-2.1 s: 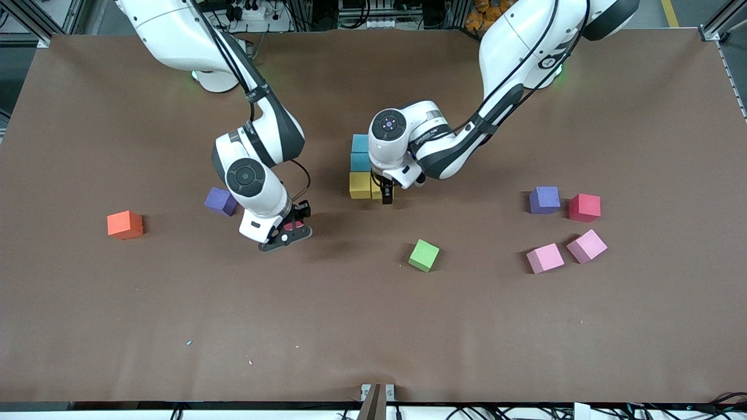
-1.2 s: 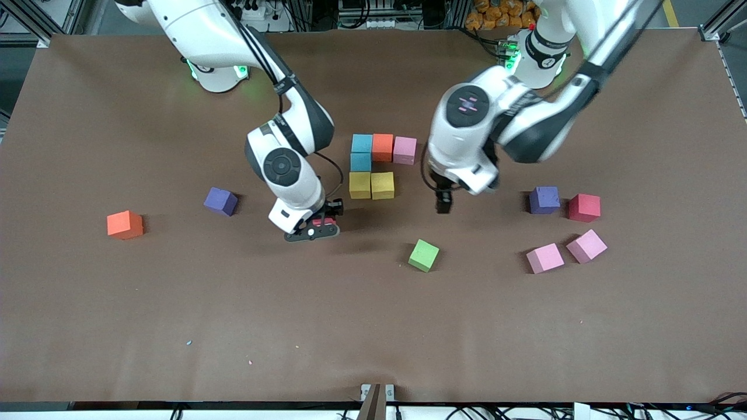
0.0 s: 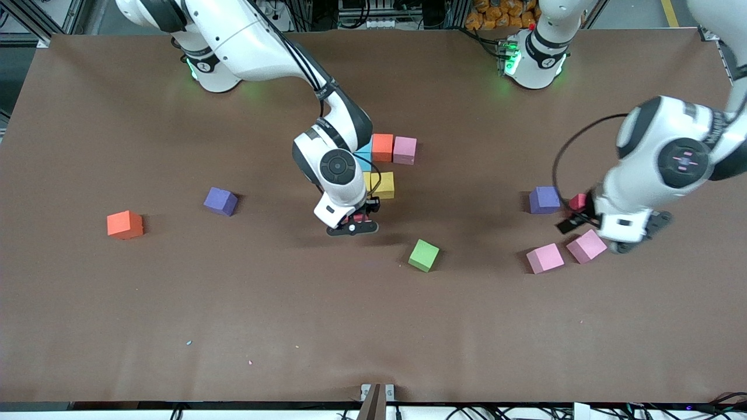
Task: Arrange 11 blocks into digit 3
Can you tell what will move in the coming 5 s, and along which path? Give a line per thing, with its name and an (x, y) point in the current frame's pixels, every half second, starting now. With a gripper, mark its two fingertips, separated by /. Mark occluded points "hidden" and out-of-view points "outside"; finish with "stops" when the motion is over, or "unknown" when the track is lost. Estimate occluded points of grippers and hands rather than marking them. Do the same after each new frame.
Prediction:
pink block: (545, 258) (545, 258) (545, 258) (545, 258) (545, 257) (542, 256) (507, 241) (471, 219) (439, 201) (427, 199) (418, 197)
robot's left gripper: (561, 227)/(590, 205) (570, 246)/(600, 232) (538, 260)/(568, 247) (542, 266)/(571, 252) (538, 268)/(564, 255) (540, 267)/(556, 257) (508, 254)/(516, 237) (476, 228)/(477, 210) (445, 209)/(442, 191) (434, 207)/(432, 190) (422, 205)/(421, 188)
robot's right gripper: (346, 216)/(365, 214) (350, 215)/(369, 213) (353, 212)/(372, 211) (352, 213)/(371, 211) (351, 213)/(370, 212) (351, 213)/(370, 212) (351, 213)/(369, 211) (350, 212)/(369, 211) (343, 210)/(373, 208) (327, 210)/(360, 209) (248, 221)/(280, 215)

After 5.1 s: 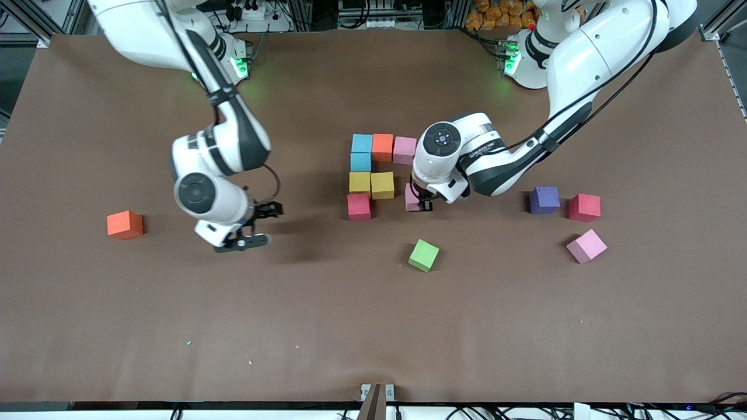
pink block: (417, 197) (412, 195) (409, 192) (406, 189) stops
purple block: hidden (221, 202) (221, 202) (221, 202) (220, 202) (228, 205) (255, 214) (282, 224) (306, 235) (325, 240) (349, 238)
robot's left gripper: (422, 205)/(420, 188) (418, 203)/(417, 187) (416, 201)/(415, 184) (410, 195)/(410, 179) (408, 195)/(408, 178) (408, 195)/(408, 179) (408, 202)/(408, 175) (402, 196)/(402, 167) (437, 194)/(436, 163) (500, 199)/(512, 170) (531, 200)/(558, 182)
robot's right gripper: (240, 219)/(272, 214) (207, 204)/(238, 204) (207, 194)/(236, 202) (201, 194)/(229, 203) (203, 194)/(230, 202) (210, 198)/(227, 204) (232, 208)/(249, 210) (267, 213)/(286, 211) (295, 228)/(313, 226) (312, 232)/(330, 232) (338, 233)/(356, 233)

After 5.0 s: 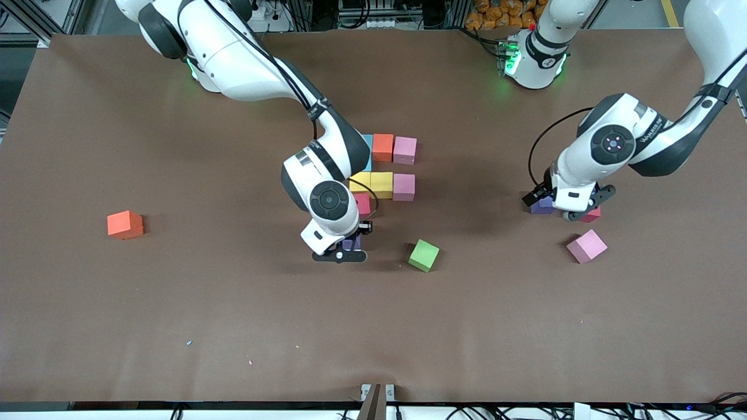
purple block: (349, 238) (355, 237) (357, 234) (358, 233) (358, 233) (359, 232) stops
purple block: (544, 199) (544, 199) (544, 199) (544, 200) (544, 201) (543, 202) (541, 206) (538, 212) (510, 217) (483, 222) (454, 225)
robot's left gripper: (530, 200)/(555, 181) (548, 203)/(578, 192) (540, 207)/(569, 197) (536, 207)/(565, 199) (532, 206)/(561, 199) (535, 205)/(553, 201) (536, 210)/(552, 204) (535, 219)/(548, 208) (500, 232)/(511, 217) (473, 233)/(480, 216) (459, 233)/(461, 214)
robot's right gripper: (337, 233)/(355, 233) (343, 234)/(361, 234) (348, 230)/(365, 230) (346, 229)/(363, 229) (346, 229)/(363, 229) (348, 229)/(365, 229) (350, 228)/(367, 227) (351, 226)/(368, 226) (350, 225)/(369, 225) (352, 223)/(382, 223) (343, 228)/(376, 225)

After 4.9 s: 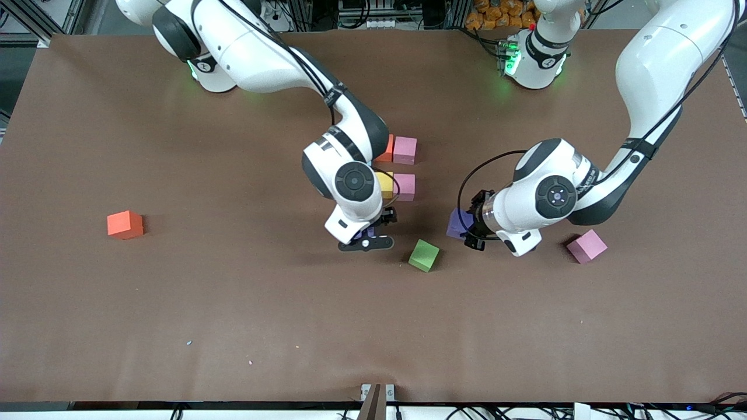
purple block: (462, 225) (432, 226) (406, 226) (392, 226) (384, 225) stops
robot's left gripper: (464, 235)/(467, 216) (434, 228)/(433, 209) (405, 234)/(403, 216) (396, 236)/(394, 218) (387, 232)/(386, 215) stops
robot's right gripper: (351, 225)/(383, 223) (306, 242)/(340, 237) (241, 259)/(278, 251) (151, 253)/(193, 250) (93, 223)/(138, 217) (74, 195)/(121, 186) (48, 179)/(97, 172) (31, 153)/(80, 147) (32, 155)/(81, 148) stops

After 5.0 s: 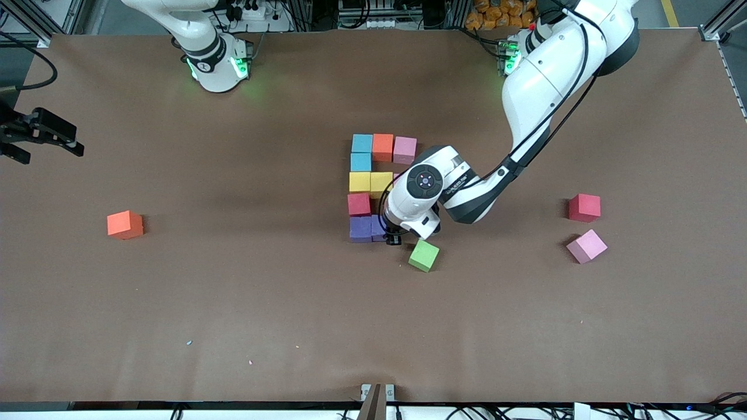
robot's left gripper: (386, 236)/(384, 220) (389, 241)/(386, 214) (389, 245)/(384, 216) (394, 244)/(388, 212) (433, 260)/(423, 227) (466, 275)/(457, 241) (450, 269)/(450, 236) (436, 273)/(443, 242) (427, 277)/(435, 246) (421, 273)/(430, 243) (419, 266)/(430, 236)

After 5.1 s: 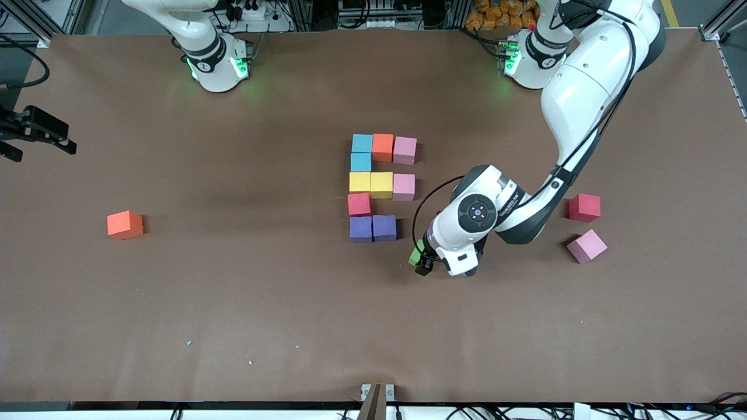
green block: (424, 255) (424, 255) (424, 255) (422, 251) (415, 242) (409, 233) (412, 226) stops
robot's left gripper: (420, 266)/(430, 236) (421, 265)/(432, 236) (421, 265)/(432, 237) (423, 266)/(432, 243) (422, 264)/(426, 246) (410, 243)/(410, 224) (413, 236)/(414, 217) stops

